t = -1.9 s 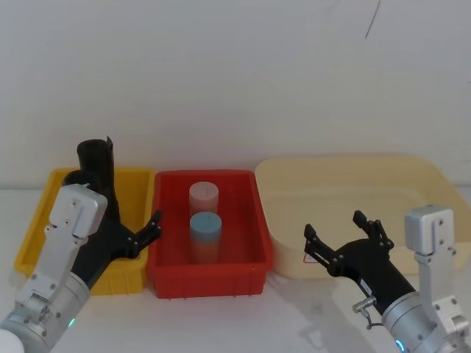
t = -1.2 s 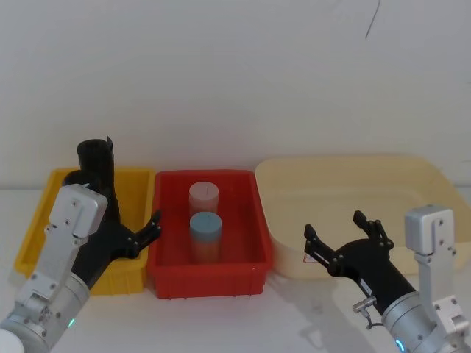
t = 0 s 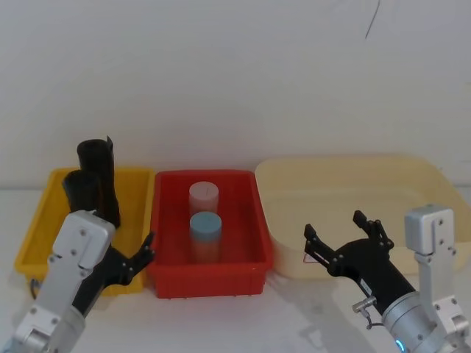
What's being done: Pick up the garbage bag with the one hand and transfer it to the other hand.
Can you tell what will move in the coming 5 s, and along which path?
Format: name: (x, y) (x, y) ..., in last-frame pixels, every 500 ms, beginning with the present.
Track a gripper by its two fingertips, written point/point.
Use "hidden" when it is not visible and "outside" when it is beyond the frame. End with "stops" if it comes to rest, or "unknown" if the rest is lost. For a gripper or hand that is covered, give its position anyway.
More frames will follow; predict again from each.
black garbage bag roll: (87, 219) (87, 219) (87, 219) (87, 219) (87, 219) (87, 219) (87, 219) (92, 218) (101, 200) (146, 161) (199, 136)
robot's left gripper: (103, 213)/(153, 239) (61, 223)/(117, 243) (39, 226)/(97, 243) (42, 215)/(96, 230) (49, 201)/(101, 216) (62, 194)/(110, 209) (73, 190)/(111, 202) (86, 190)/(111, 198) (99, 172)/(120, 181) (140, 125)/(161, 139) (201, 105)/(220, 121)

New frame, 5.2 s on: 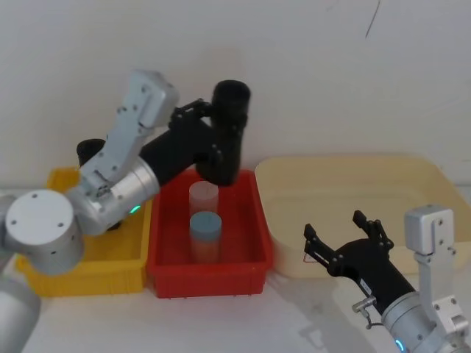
black garbage bag roll: (224, 133) (286, 143) (307, 152) (309, 155) (311, 157) (311, 157) (311, 157) (313, 156) (315, 154) (333, 149) (354, 151)
robot's left gripper: (231, 104)/(249, 120) (291, 112)/(307, 130) (312, 121)/(329, 138) (314, 125)/(331, 142) (314, 127)/(331, 144) (315, 127)/(332, 144) (315, 127)/(332, 144) (315, 127)/(332, 144) (313, 124)/(335, 146) (305, 118)/(342, 154) (305, 118)/(342, 154)
robot's right gripper: (307, 230)/(354, 216) (305, 228)/(352, 213) (305, 226)/(352, 212) (304, 224)/(351, 209) (295, 215)/(342, 198) (283, 205)/(330, 186) (281, 190)/(328, 174) (289, 182)/(322, 172) (295, 180)/(319, 172) (302, 171)/(326, 165) (323, 170)/(348, 167)

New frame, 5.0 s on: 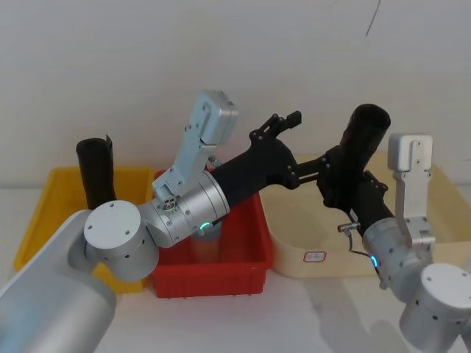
black garbage bag roll: (354, 151) (372, 177) (390, 204) (402, 217) (407, 218) stops
robot's left gripper: (305, 118)/(342, 154) (305, 118)/(342, 155) (301, 117)/(338, 154) (274, 117)/(315, 152) (231, 118)/(276, 151) (182, 127)/(231, 158) (151, 132)/(203, 162) (139, 135)/(192, 164) (135, 136)/(189, 164) stops
robot's right gripper: (323, 170)/(348, 167) (347, 171)/(373, 173) (360, 169)/(403, 180) (351, 168)/(396, 177) (333, 167)/(378, 170) (304, 179)/(349, 175) (263, 206)/(306, 191) (216, 240)/(256, 213) (193, 249)/(231, 218) (186, 243)/(224, 215) (184, 238)/(222, 212)

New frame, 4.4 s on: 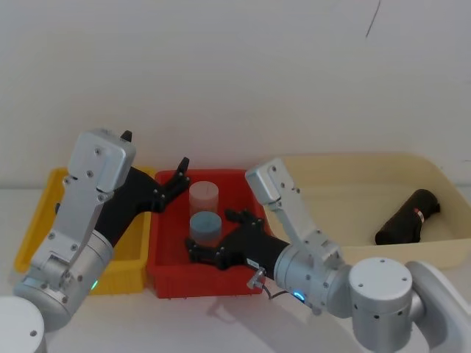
blue-lidded toothpick jar: (205, 238) (206, 238) (206, 238) (207, 237) (213, 228) (238, 190) (281, 152) (308, 158) (324, 194) (321, 195) (320, 193)
robot's right gripper: (187, 244)/(224, 215) (184, 239)/(222, 213) (186, 236)/(223, 210) (191, 235)/(219, 215) (195, 230)/(220, 212) (222, 180)/(249, 166) (265, 136)/(296, 127) (308, 129)/(339, 122) (322, 153)/(355, 145) (312, 176)/(355, 164) (299, 165)/(342, 152)

